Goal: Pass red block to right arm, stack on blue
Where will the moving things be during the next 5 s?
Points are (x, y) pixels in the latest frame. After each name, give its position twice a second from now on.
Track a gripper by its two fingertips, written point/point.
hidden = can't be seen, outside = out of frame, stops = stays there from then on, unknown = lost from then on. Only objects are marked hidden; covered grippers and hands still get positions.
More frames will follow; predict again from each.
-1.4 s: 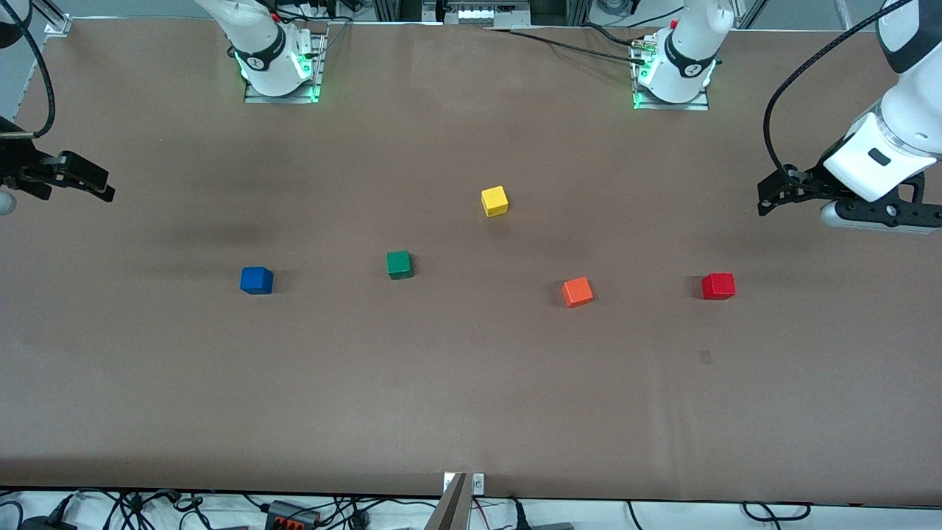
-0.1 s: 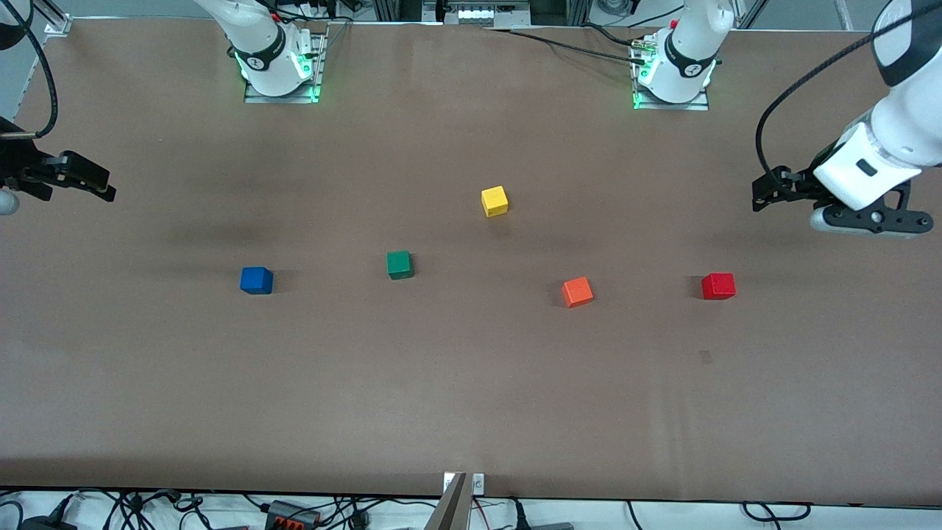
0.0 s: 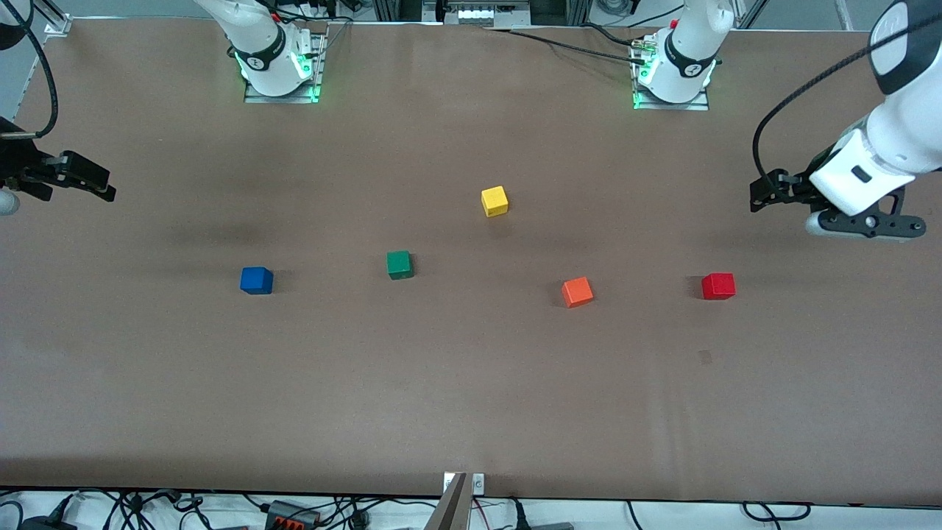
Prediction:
red block: (718, 286) (718, 286) (718, 286) (718, 286) (718, 286) (718, 286) (723, 280) (692, 268) (626, 256) (561, 257) (484, 248)
robot's left gripper: (753, 207)/(808, 212) (740, 242)/(789, 243) (728, 281)/(772, 282) (711, 285)/(751, 290) (701, 287)/(740, 292) (704, 289)/(727, 292) (707, 282)/(731, 286) (695, 265)/(721, 276) (609, 243)/(626, 266) (550, 238)/(555, 269) (468, 238)/(470, 272)
robot's right gripper: (52, 196)/(110, 196) (53, 196)/(112, 196) (56, 197)/(114, 197) (59, 199)/(116, 199) (61, 200)/(118, 199) (61, 200)/(118, 199) (74, 201)/(130, 199) (199, 220)/(240, 210) (308, 223)/(328, 214) (363, 225)/(366, 223) (405, 226)/(402, 230)

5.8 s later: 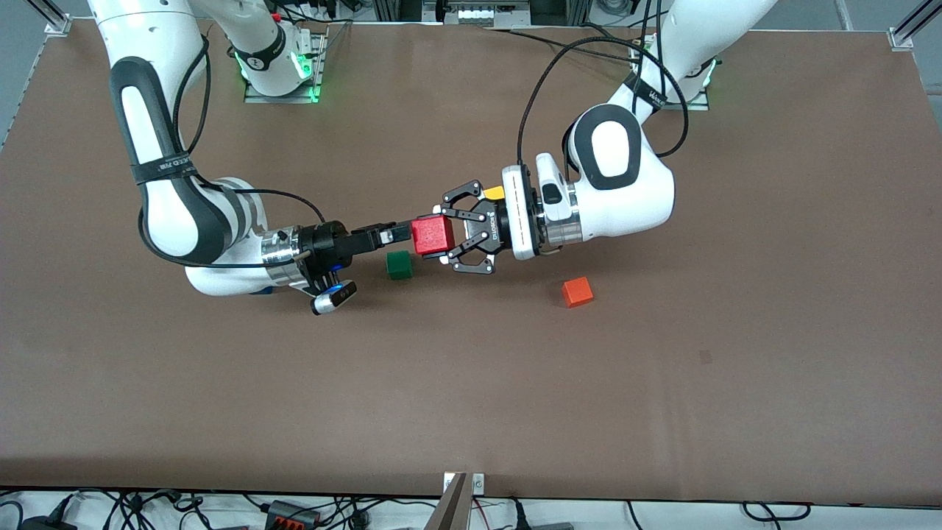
red block: (431, 234) (429, 232) (427, 230) (427, 230) (424, 230) (408, 235) (391, 240) (348, 246) (290, 255) (274, 260) (259, 266)
robot's left gripper: (419, 224)/(423, 257) (417, 222)/(421, 255) (413, 218)/(417, 251) (413, 219)/(417, 251) (413, 219)/(418, 252) (417, 205)/(425, 261) (445, 203)/(450, 263) (520, 202)/(514, 258) (548, 188)/(544, 237) (627, 203)/(634, 249) (665, 203)/(702, 237)
robot's right gripper: (421, 225)/(412, 230) (431, 229)/(422, 237) (438, 230)/(429, 236) (439, 229)/(432, 234) (440, 229)/(434, 232) (439, 230)/(434, 233) (411, 239)/(411, 238) (354, 244)/(365, 240) (277, 260)/(297, 254) (230, 268)/(254, 265) (225, 268)/(251, 267)

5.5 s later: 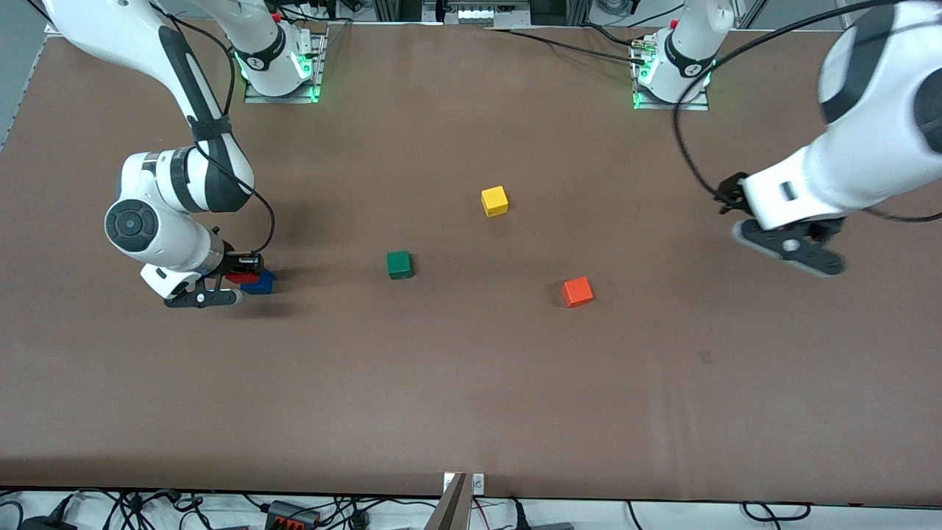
robot's left gripper: (728, 210)/(784, 232) (762, 218)/(822, 227) (758, 206)/(817, 214) stops
robot's right gripper: (230, 272)/(254, 271) (231, 277)/(255, 276) (234, 277)/(258, 277) (234, 277)/(258, 276) (212, 268)/(254, 268) (164, 268)/(213, 269) (116, 265)/(172, 267) (27, 237)/(88, 243) (12, 222)/(74, 225) (35, 212)/(94, 214) (42, 194)/(100, 197)

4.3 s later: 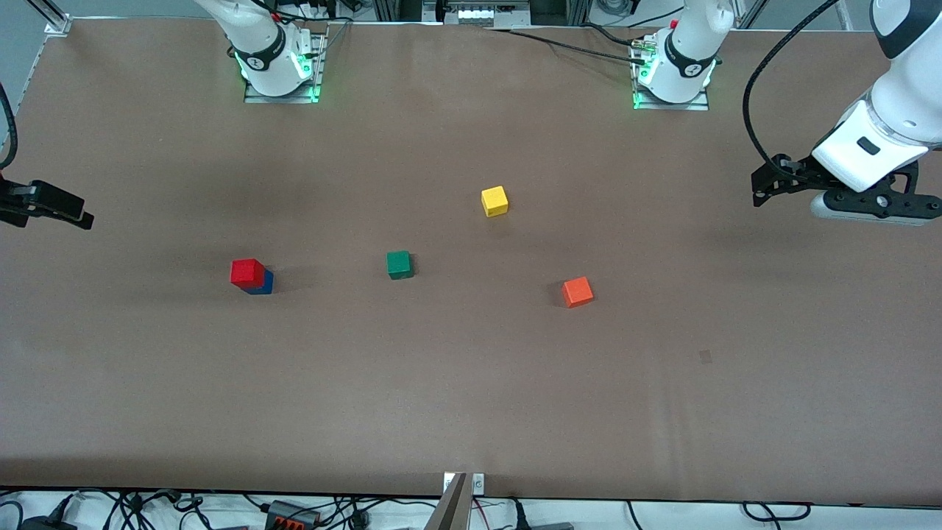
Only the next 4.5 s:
robot's right gripper: (28, 221)/(89, 223) (43, 196)/(101, 198) (46, 197)/(104, 200) stops

